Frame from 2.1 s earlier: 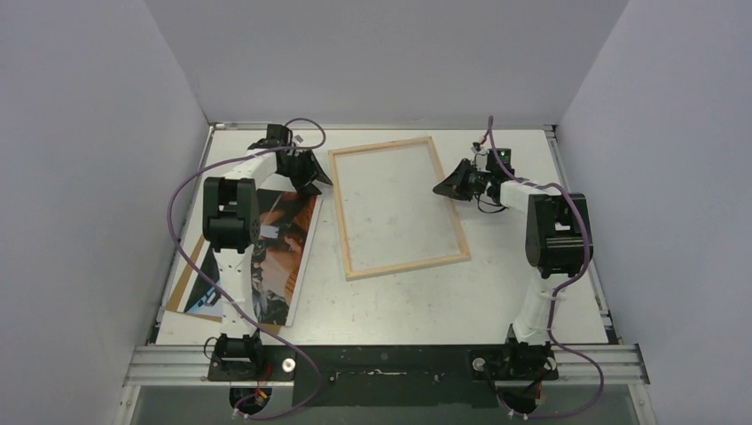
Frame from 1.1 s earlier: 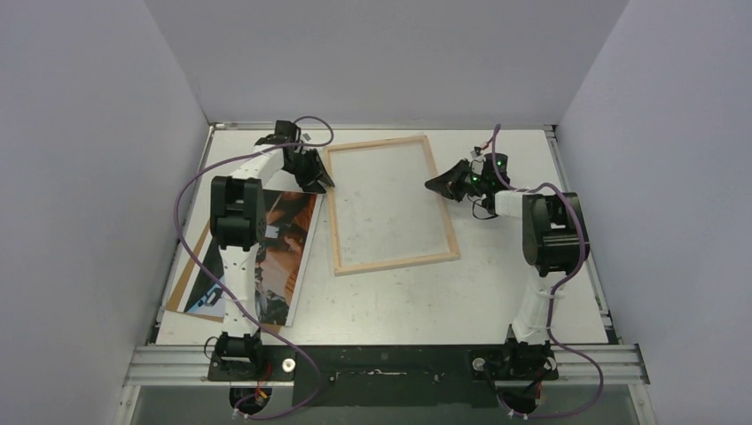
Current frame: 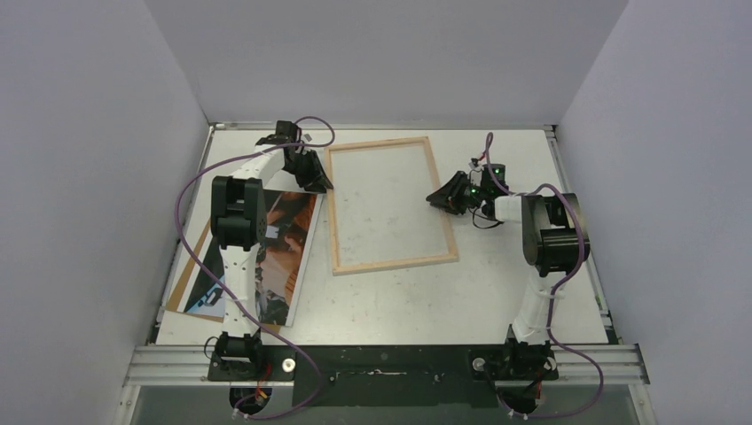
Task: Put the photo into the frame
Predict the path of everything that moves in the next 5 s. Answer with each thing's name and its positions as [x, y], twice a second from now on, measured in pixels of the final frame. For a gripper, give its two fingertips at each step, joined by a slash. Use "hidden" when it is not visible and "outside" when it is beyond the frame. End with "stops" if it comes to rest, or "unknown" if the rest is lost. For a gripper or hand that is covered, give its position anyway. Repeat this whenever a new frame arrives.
clear plastic sheet: [385, 203] [385, 202] [384, 201] [382, 198] [380, 195] [378, 192] [376, 191] [375, 190] stops
robot's right gripper: [427, 198]/[431, 203] [418, 200]/[422, 206] [417, 197]/[418, 198] [415, 178]/[416, 179] [397, 169]/[398, 170] [396, 169]/[397, 170] [388, 165]/[389, 166] [385, 166]/[387, 166] [385, 164]/[386, 164] [385, 160]/[386, 160] [380, 157]/[382, 158]

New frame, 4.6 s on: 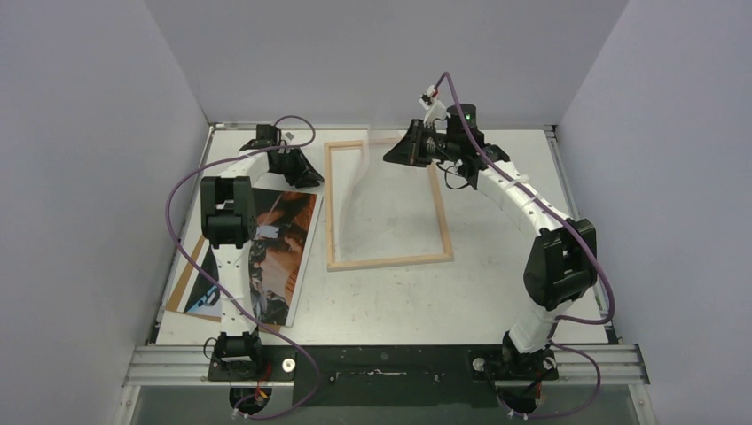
robot's right gripper: [384, 158]/[385, 158] [380, 157]/[381, 157] [375, 159]/[377, 160] [373, 154]/[375, 155] [397, 168]/[398, 168] [412, 181]/[413, 182] [417, 188]/[418, 189] [414, 182]/[415, 184] [413, 180]/[413, 182] [411, 176]/[411, 178] [408, 188]/[409, 189]

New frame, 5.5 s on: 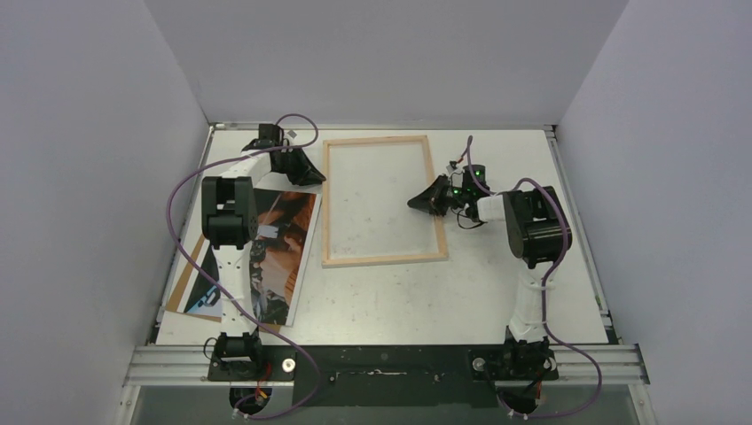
robot's right gripper: [408, 203]/[409, 204] [409, 207]/[410, 208] [411, 205]/[412, 206] [411, 206]/[412, 206] [411, 206]/[412, 207] [413, 205]/[414, 206] [413, 201]/[415, 202] [410, 201]/[412, 202] [409, 201]/[411, 202] [406, 202]/[417, 207] [409, 206]/[427, 213]

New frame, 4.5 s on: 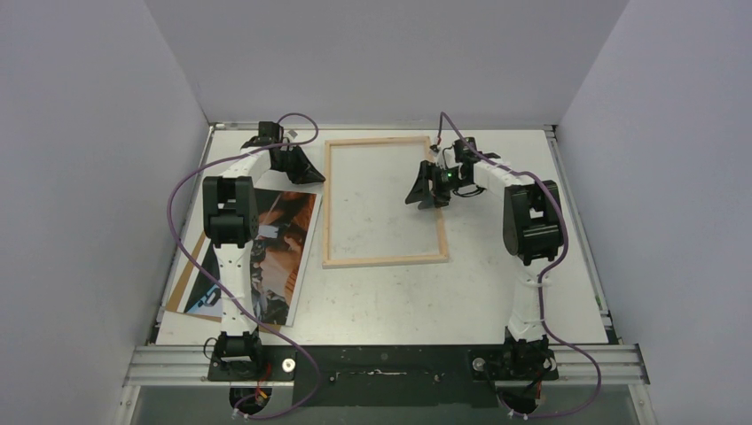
robot's left gripper: [324, 181]/[325, 179] [324, 181]/[325, 179] [324, 181]/[325, 179] [324, 181]/[325, 179] [319, 176]/[321, 174] [268, 185]/[284, 174] [248, 226]/[261, 216] [260, 250]/[268, 243] [257, 252]/[266, 244] [253, 250]/[262, 242] [244, 232]/[254, 223]
robot's right gripper: [406, 202]/[417, 207] [409, 206]/[427, 213] [417, 206]/[437, 211] [430, 197]/[448, 200] [414, 208]/[421, 209] [415, 210]/[426, 211] [363, 197]/[379, 197] [319, 220]/[336, 219] [302, 267]/[322, 273] [316, 247]/[338, 250] [295, 296]/[315, 300]

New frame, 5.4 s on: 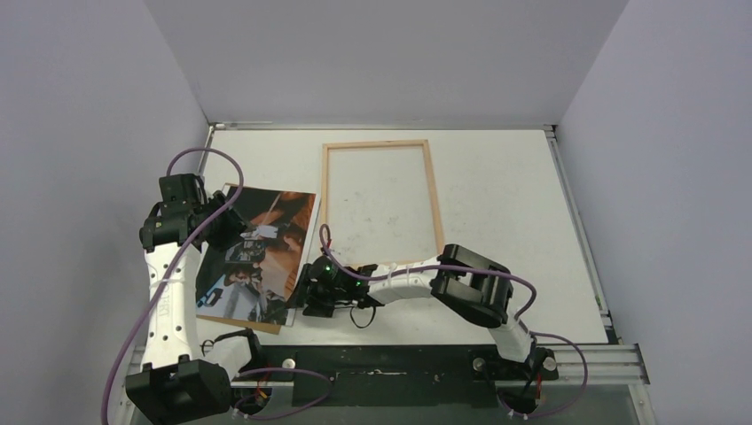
photo print with white back: [255, 254] [254, 254] [254, 254] [255, 253] [257, 250] [260, 246] [263, 242] [264, 240] [265, 237] [266, 226] [289, 185]
robot's left gripper: [243, 237]/[253, 227] [242, 238]/[253, 228] [242, 238]/[253, 229] [243, 242]/[254, 232] [251, 245]/[272, 227] [271, 225]/[301, 209] [276, 194]/[310, 187] [281, 197]/[299, 198] [283, 203]/[286, 203] [281, 197]/[284, 197] [287, 161]/[290, 161]
robot's right gripper: [287, 306]/[304, 312] [276, 305]/[288, 310] [284, 307]/[287, 308] [288, 308]/[291, 308] [293, 304]/[296, 304] [303, 297]/[305, 296] [300, 289]/[302, 288] [310, 288]/[312, 286] [312, 286]/[314, 285] [304, 273]/[335, 259] [372, 186]/[400, 190]

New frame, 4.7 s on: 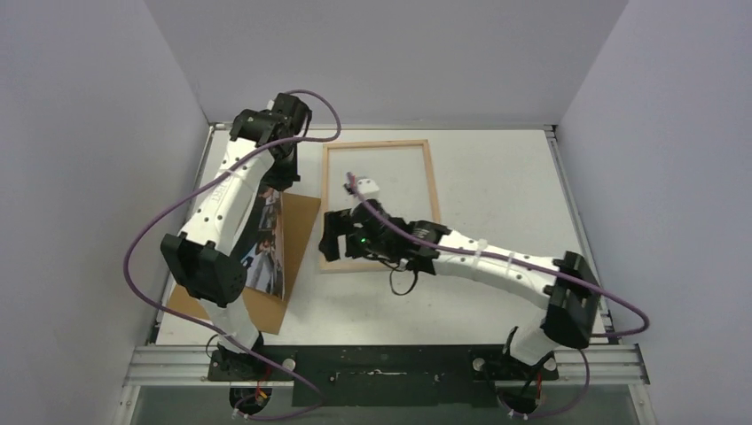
photo print with white back: [266, 218] [301, 168] [345, 174] [368, 187] [368, 199] [368, 203] [367, 202] [372, 201] [376, 201] stops
robot's left gripper: [279, 189]/[281, 189] [296, 149]/[299, 149] [334, 151]/[336, 152] [325, 169]/[326, 168] [328, 171]/[329, 170] [326, 178]/[327, 177] [328, 171]/[329, 169] [335, 167]/[336, 166] [341, 170]/[342, 169] [341, 178]/[347, 172] [335, 173]/[345, 162]
robot's right gripper: [321, 245]/[352, 238] [386, 173]/[415, 179] [411, 120]/[430, 130] [409, 133]/[430, 143] [417, 160]/[445, 173] [415, 186]/[443, 198] [414, 192]/[442, 203] [426, 192]/[452, 204] [435, 203]/[459, 215] [438, 204]/[462, 217] [440, 210]/[464, 223]

